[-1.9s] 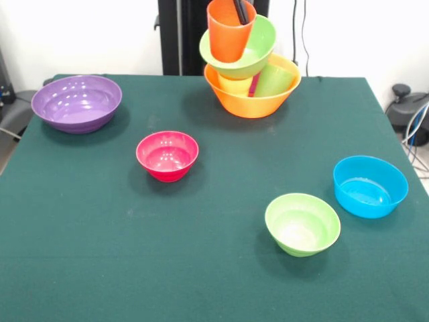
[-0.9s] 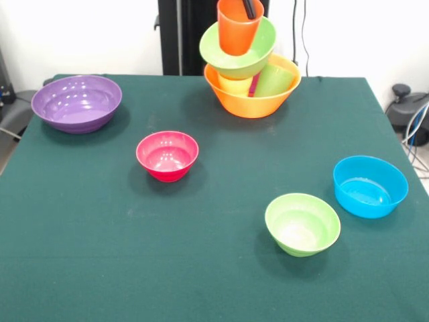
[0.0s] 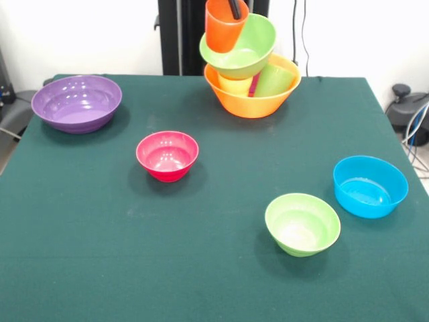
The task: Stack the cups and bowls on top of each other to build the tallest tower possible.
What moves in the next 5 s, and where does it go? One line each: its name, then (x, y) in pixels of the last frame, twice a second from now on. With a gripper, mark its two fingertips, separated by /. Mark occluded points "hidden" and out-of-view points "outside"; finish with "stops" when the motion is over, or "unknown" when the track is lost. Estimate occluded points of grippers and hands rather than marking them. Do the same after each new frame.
orange cup: (226, 23) (229, 26) (245, 27) (251, 27) (245, 31) (243, 32) (249, 33) (250, 32) (248, 32) (248, 31) (251, 30)
robot gripper: (237, 19)/(242, 17) (240, 23)/(245, 21) (256, 23)/(261, 22) (260, 24)/(265, 23) (255, 27)/(261, 26) (253, 29)/(259, 27) (258, 29)/(264, 28) (259, 29)/(265, 27) (258, 29)/(264, 27) (257, 28)/(263, 26) (261, 27)/(267, 26)

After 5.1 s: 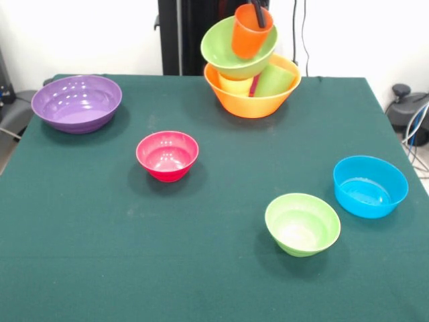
orange cup: (252, 30) (257, 30) (255, 30) (246, 38) (237, 46) stops
robot gripper: (262, 27)/(267, 26) (267, 27)/(272, 26) (266, 27)/(271, 26) (261, 28)/(272, 24) (256, 29)/(272, 23) (255, 27)/(270, 22) (247, 23)/(264, 19) (229, 14)/(250, 13) (200, 4)/(226, 4) (171, 12)/(202, 11) (146, 28)/(181, 23)

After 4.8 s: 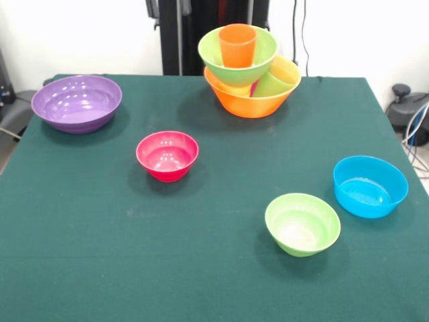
robot gripper: (153, 17)/(187, 15) (135, 43)/(172, 36) (109, 63)/(152, 54) (78, 78)/(127, 70) (60, 90)/(112, 80) (64, 103)/(117, 94) (121, 130)/(172, 119) (192, 149)/(240, 141) (243, 141)/(293, 135) (289, 118)/(337, 116) (326, 125)/(370, 124)

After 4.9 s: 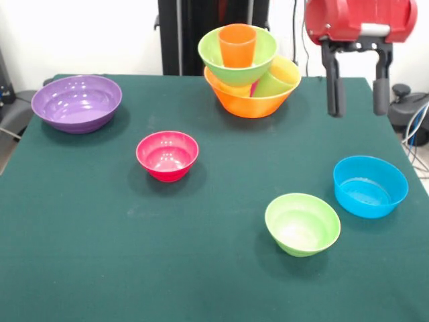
robot gripper: (337, 117)/(381, 115) (282, 160)/(329, 162) (205, 181)/(253, 189) (157, 191)/(210, 199) (113, 193)/(166, 201) (101, 165)/(145, 170) (136, 157)/(176, 160) (164, 166)/(205, 165) (156, 172)/(195, 171) (167, 164)/(203, 163) (169, 158)/(204, 157)

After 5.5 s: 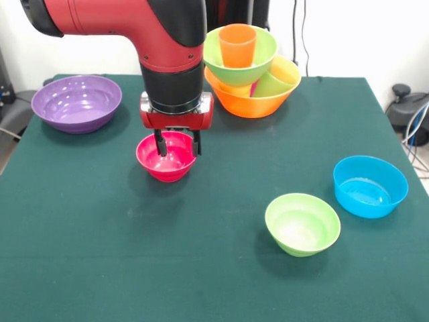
pink bowl: (168, 156) (168, 155) (170, 154) (172, 153) (172, 153) (162, 157) (161, 168) (166, 172) (172, 172) (186, 172) (182, 172)
robot gripper: (163, 156)/(197, 156) (161, 158)/(194, 158) (166, 161)/(198, 160) (168, 164)/(199, 164) (167, 167)/(199, 166) (167, 174)/(199, 175) (177, 179)/(211, 179) (187, 180)/(220, 178) (195, 178)/(222, 176) (213, 173)/(223, 172) (208, 168)/(217, 168)

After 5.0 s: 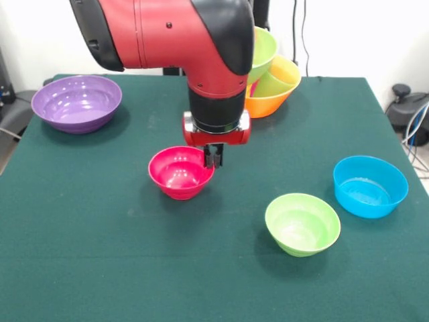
pink bowl: (182, 172) (170, 170) (143, 134) (124, 97) (118, 71) (121, 50) (161, 34) (184, 17) (192, 3) (201, 3) (210, 11)
robot gripper: (208, 168)/(217, 168) (198, 165)/(206, 165) (170, 121)/(179, 122) (152, 79)/(162, 81) (147, 49)/(157, 51) (151, 25)/(162, 27) (191, 9)/(202, 11) outside outside outside outside

